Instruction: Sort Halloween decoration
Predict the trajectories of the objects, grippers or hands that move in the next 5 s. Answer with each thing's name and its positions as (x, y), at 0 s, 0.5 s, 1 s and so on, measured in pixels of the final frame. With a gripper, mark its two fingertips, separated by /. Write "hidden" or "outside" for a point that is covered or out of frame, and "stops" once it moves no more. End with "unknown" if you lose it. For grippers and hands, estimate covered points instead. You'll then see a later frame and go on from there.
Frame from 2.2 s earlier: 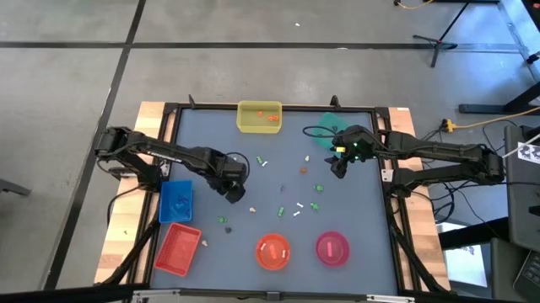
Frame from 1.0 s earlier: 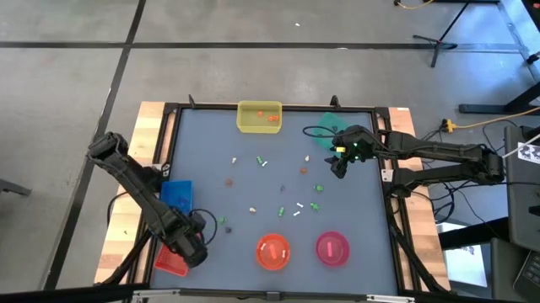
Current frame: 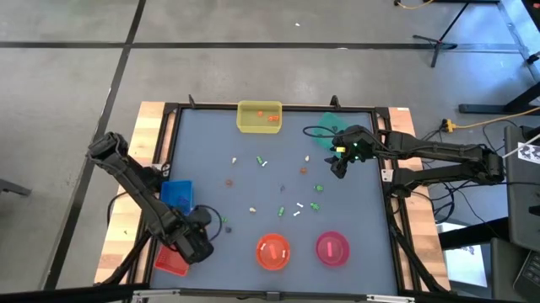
robot's left gripper: (196, 232)/(200, 239) (222, 234)/(220, 242) (218, 240)/(213, 247) (208, 242)/(203, 248) (208, 242)/(203, 248) (208, 241)/(203, 247) (206, 242)/(204, 245) (206, 243)/(204, 245) (208, 245)/(206, 247) (196, 243)/(194, 245) (183, 250)/(182, 253)

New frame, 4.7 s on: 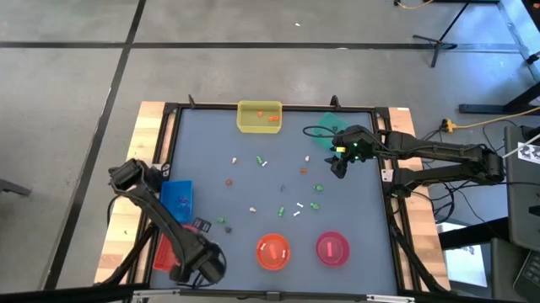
robot's left gripper: (189, 247)/(188, 250) (184, 248)/(183, 254) (191, 223)/(191, 232) (207, 189)/(208, 198) (200, 146)/(205, 154) (233, 138)/(238, 143) (234, 154)/(238, 159) (233, 157)/(238, 162) stops

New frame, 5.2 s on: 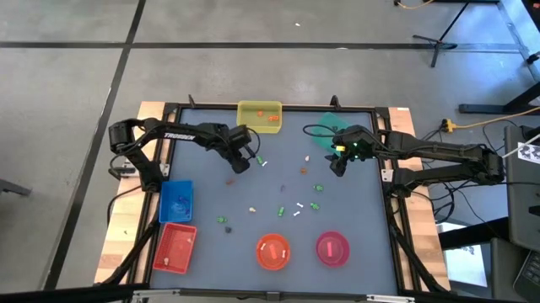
robot's left gripper: (237, 157)/(238, 158) (234, 164)/(235, 167) (212, 202)/(213, 205) (186, 231)/(188, 233) (178, 244)/(180, 246) (178, 239)/(184, 246) (202, 220)/(208, 227) (211, 208)/(217, 214) stops
robot's right gripper: (325, 157)/(331, 147) (325, 157)/(331, 147) (325, 157)/(331, 147) (325, 157)/(331, 147) (325, 159)/(330, 149) (316, 158)/(320, 147) (301, 162)/(302, 150) (299, 175)/(298, 163) (302, 174)/(301, 163) (303, 176)/(302, 167) (303, 175)/(302, 169)

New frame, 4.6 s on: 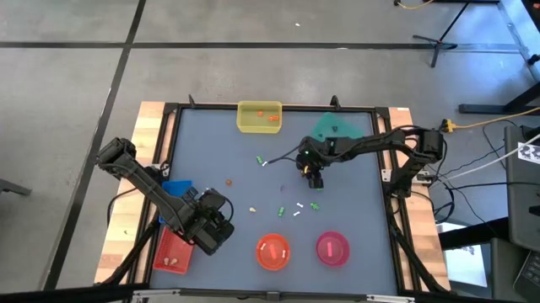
small orange pumpkin figure: (303, 170) (292, 164) (281, 158) (268, 143) (261, 122) (265, 114) (268, 117) (271, 119) stops
robot's left gripper: (214, 206)/(220, 212) (214, 206)/(220, 212) (214, 206)/(221, 212) (217, 202)/(223, 208) (220, 197)/(226, 204) (219, 208)/(224, 215) (223, 221)/(229, 227) (225, 224)/(230, 230) stops
robot's right gripper: (303, 176)/(302, 168) (303, 175)/(302, 170) (286, 168)/(286, 162) (267, 147)/(267, 142) (259, 118)/(261, 112) (264, 115)/(267, 109) (265, 115)/(271, 104) (266, 117)/(272, 106) stops

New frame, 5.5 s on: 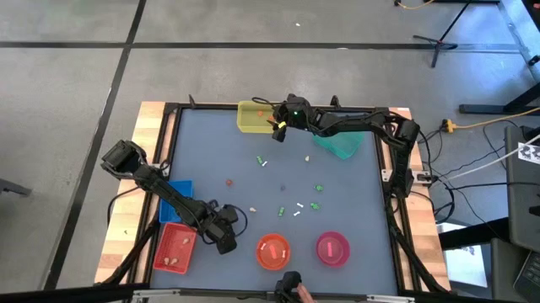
small black figure: hidden hidden hidden hidden (289, 161) (292, 147) (291, 140) (291, 138) (290, 135) (290, 135) hidden
robot's left gripper: (227, 227)/(229, 232) (228, 228)/(230, 232) (239, 225)/(241, 229) (268, 183)/(270, 187) (290, 156)/(291, 161) (292, 141)/(294, 146) (295, 135)/(297, 139) (295, 133)/(297, 138) stops
robot's right gripper: (268, 120)/(273, 108) (268, 120)/(273, 108) (266, 116)/(272, 105) (281, 118)/(286, 109) (292, 144)/(297, 140) (291, 143)/(297, 140) (289, 139)/(294, 136) (289, 139)/(294, 136) (289, 137)/(291, 136) (289, 137)/(290, 136) (291, 132)/(292, 131)

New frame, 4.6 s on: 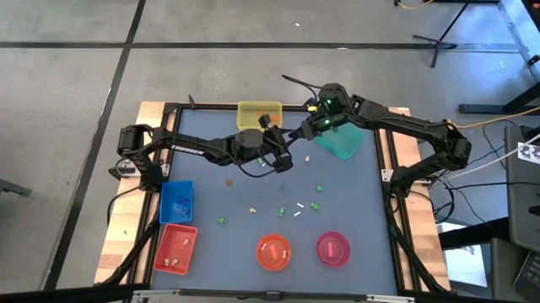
small black figure: (290, 136) hidden hidden hidden hidden hidden hidden hidden hidden (331, 132) (331, 132)
robot's left gripper: (295, 129)/(298, 136) (293, 130)/(298, 140) (289, 138)/(293, 148) (289, 139)/(293, 149) (289, 139)/(293, 149) (289, 139)/(293, 149) (286, 142)/(289, 152) (285, 149)/(288, 159) (277, 164)/(280, 174) stops
robot's right gripper: (289, 137)/(291, 136) (293, 129)/(294, 128) (330, 115)/(333, 113) (338, 118)/(341, 116) (338, 118)/(341, 116) (336, 119)/(343, 114) (325, 131)/(330, 127) (321, 171)/(323, 163) (318, 188)/(320, 180) stops

